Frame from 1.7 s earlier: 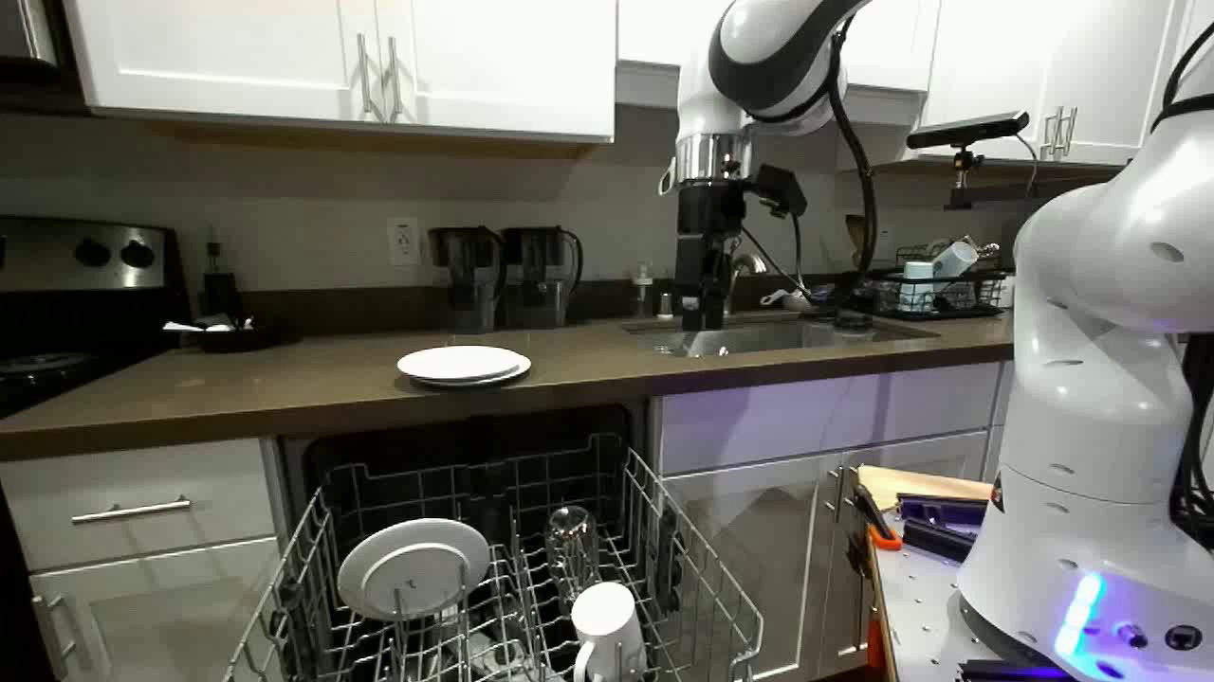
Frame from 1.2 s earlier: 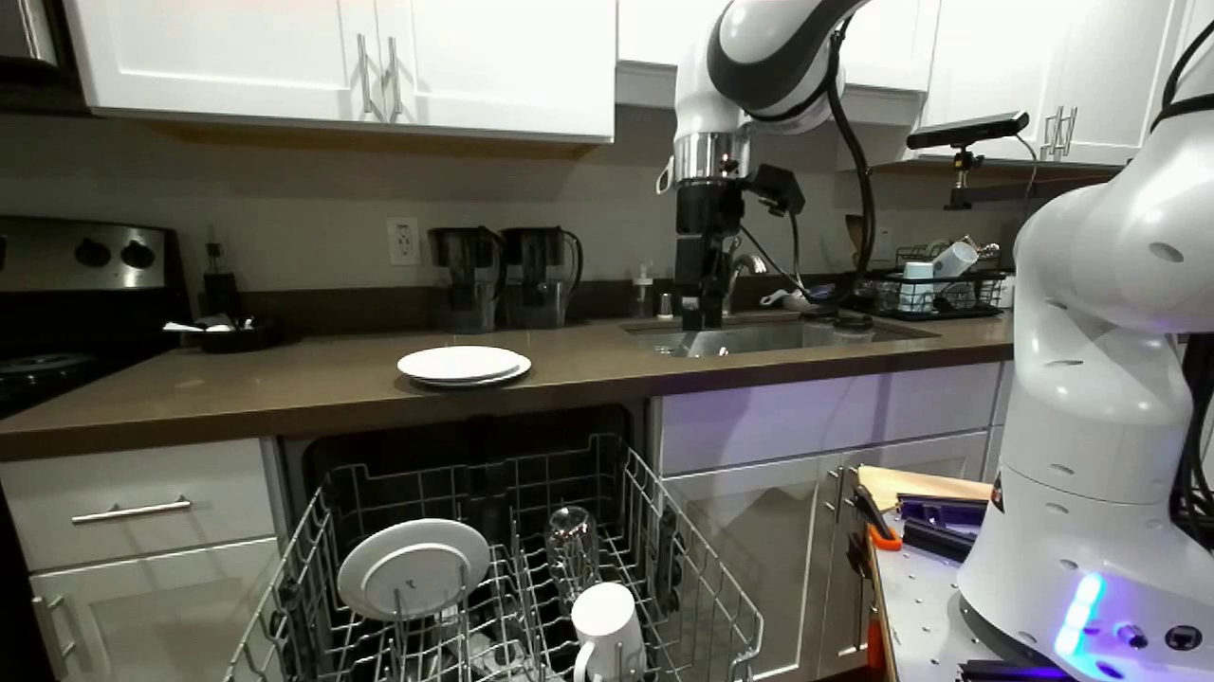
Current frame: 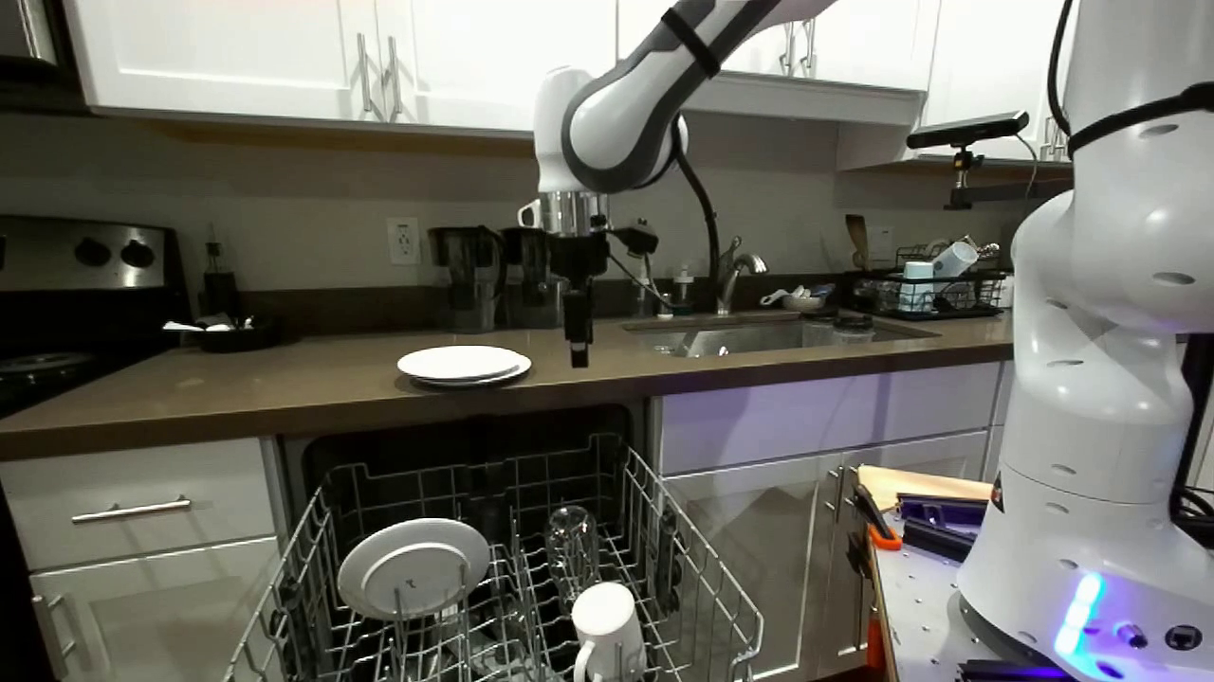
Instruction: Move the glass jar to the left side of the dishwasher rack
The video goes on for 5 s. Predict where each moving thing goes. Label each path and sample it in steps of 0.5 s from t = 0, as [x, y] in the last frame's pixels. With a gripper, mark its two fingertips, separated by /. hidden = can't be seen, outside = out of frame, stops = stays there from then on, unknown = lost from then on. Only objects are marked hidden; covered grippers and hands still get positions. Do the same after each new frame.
gripper: [586, 345]/[581, 367] [567, 408]/[561, 433] [565, 427]/[560, 453] [556, 454]/[550, 483] [566, 506]/[560, 541] [568, 520]/[562, 556] [564, 516]/[556, 553] [568, 488]/[557, 523] [587, 507]/[577, 543] [589, 527]/[580, 565] [582, 533]/[572, 571]

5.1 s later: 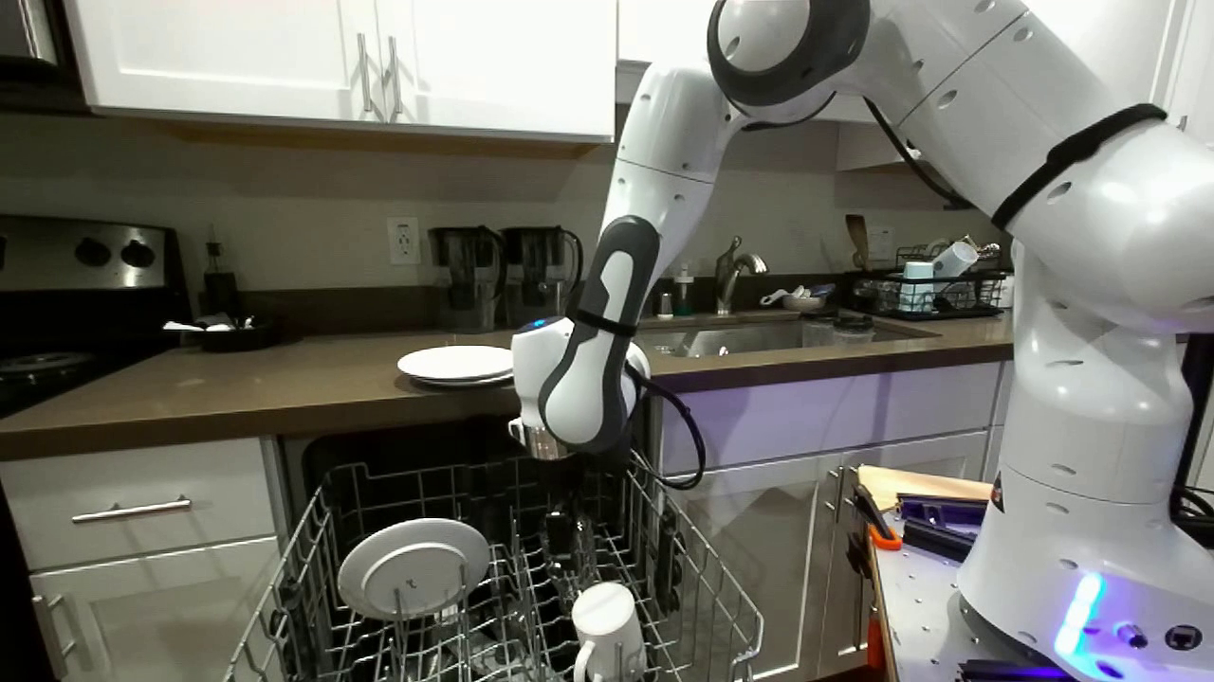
clear glass jar: [569, 553] [571, 552] [574, 546] [567, 512] [540, 475] [496, 475] [452, 503] [407, 537] [390, 575] [384, 609] [384, 635]
gripper: [580, 530]/[570, 569] [577, 525]/[568, 558] [578, 525]/[569, 558] [578, 483]/[569, 513] [546, 430]/[538, 458] [502, 434]/[496, 465] [456, 452]/[449, 485] [415, 490]/[405, 526] [399, 527]/[387, 567] [396, 559]/[384, 601] [394, 587]/[382, 631]

